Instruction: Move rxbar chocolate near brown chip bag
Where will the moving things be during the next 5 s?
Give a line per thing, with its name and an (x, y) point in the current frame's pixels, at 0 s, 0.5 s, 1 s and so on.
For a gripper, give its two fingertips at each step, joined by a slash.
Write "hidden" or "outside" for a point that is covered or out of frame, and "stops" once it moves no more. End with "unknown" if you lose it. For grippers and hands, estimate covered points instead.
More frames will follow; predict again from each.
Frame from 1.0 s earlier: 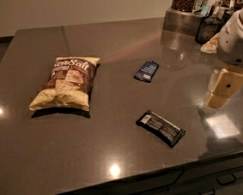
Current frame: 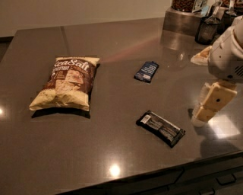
black chocolate rxbar: (161, 128) (161, 128) (161, 128) (161, 128) (161, 128) (161, 129) (158, 124) (147, 115) (125, 103) (110, 100) (101, 98)
robot gripper: (196, 124)/(192, 60) (175, 135)/(173, 71) (154, 145)/(155, 83) (149, 148)/(152, 89) (146, 149)/(153, 94) (144, 140)/(150, 106) (142, 128)/(146, 107) (132, 116)/(135, 101) (110, 105)/(113, 91) (95, 102)/(98, 87) (87, 100)/(90, 85)

